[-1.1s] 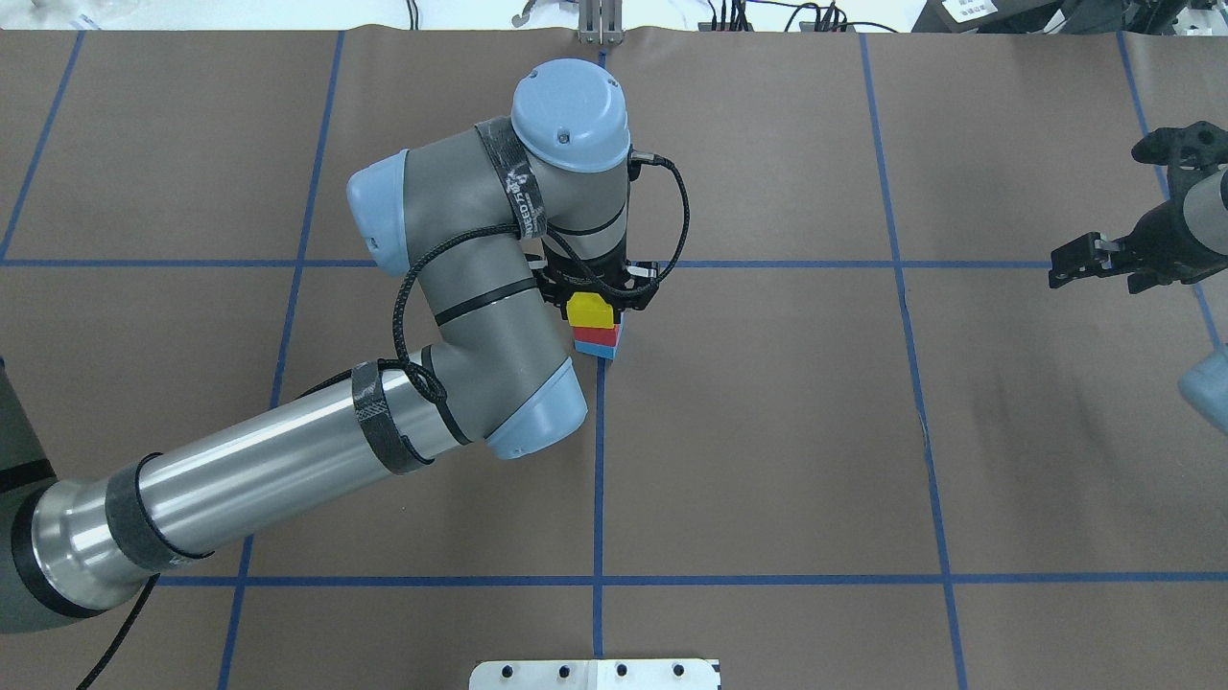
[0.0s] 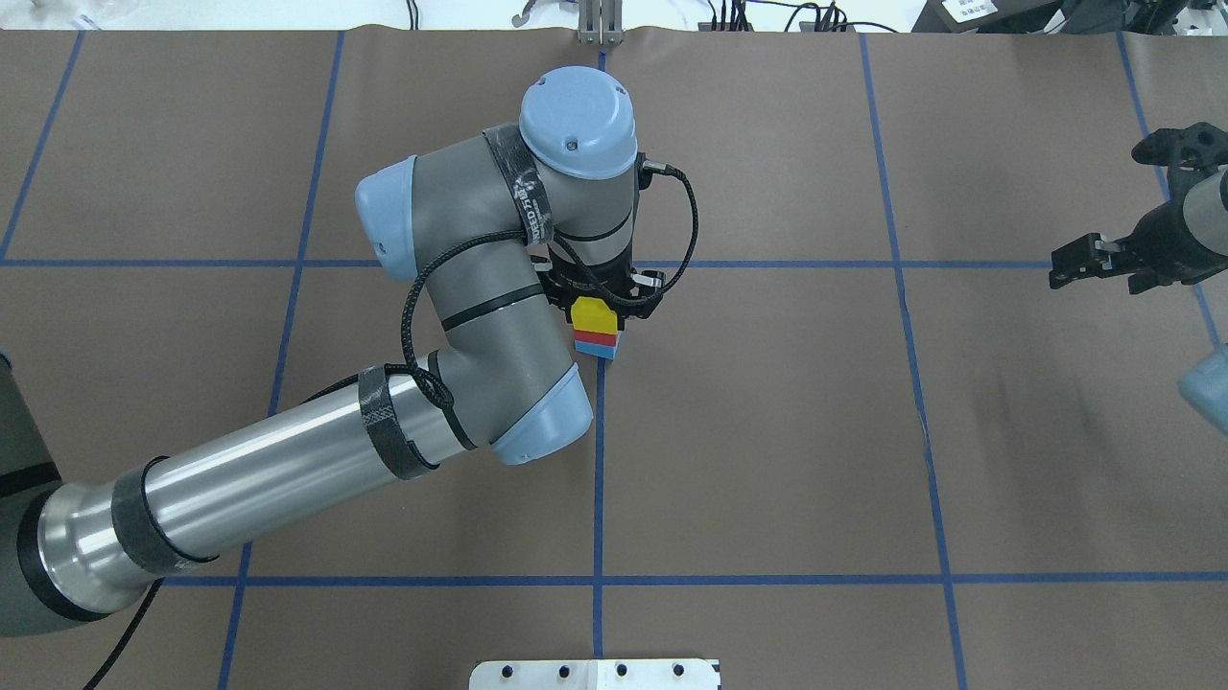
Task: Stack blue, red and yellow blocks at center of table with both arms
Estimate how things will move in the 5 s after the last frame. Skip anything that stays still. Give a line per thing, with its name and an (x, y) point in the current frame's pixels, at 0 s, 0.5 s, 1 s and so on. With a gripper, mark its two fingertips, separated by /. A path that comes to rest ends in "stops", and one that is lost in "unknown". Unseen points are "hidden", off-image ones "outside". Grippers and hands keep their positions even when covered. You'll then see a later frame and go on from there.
robot's left gripper: (577, 320)/(621, 326) (577, 321)/(621, 328) (579, 325)/(622, 332) (578, 325)/(627, 332) (579, 325)/(628, 332) (582, 322)/(626, 328) (580, 317)/(624, 323) (577, 316)/(621, 322) (577, 314)/(620, 321) (569, 312)/(627, 321) (544, 288)/(624, 299)

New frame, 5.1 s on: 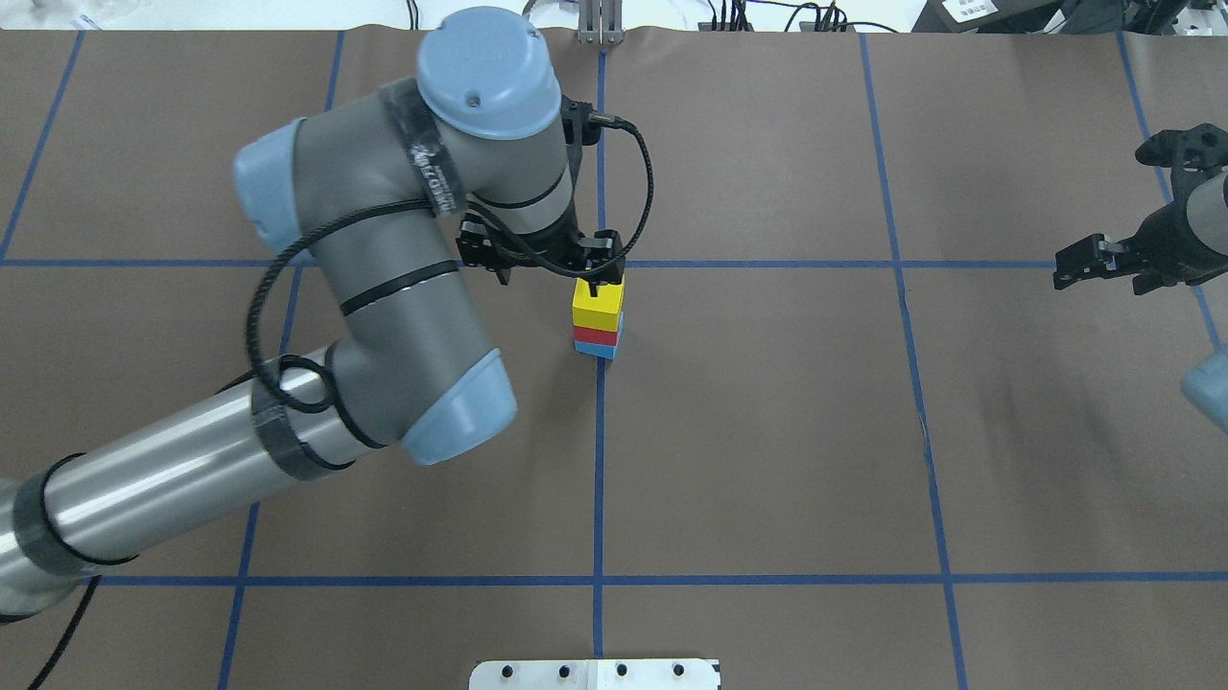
robot's left gripper: (510, 281)/(591, 293) (243, 247)/(319, 273) outside/(11, 200) outside outside outside outside outside outside stops
robot's right gripper: (1059, 283)/(1134, 288) (1132, 261)/(1205, 267) outside (1223, 215)/outside outside outside outside outside stops

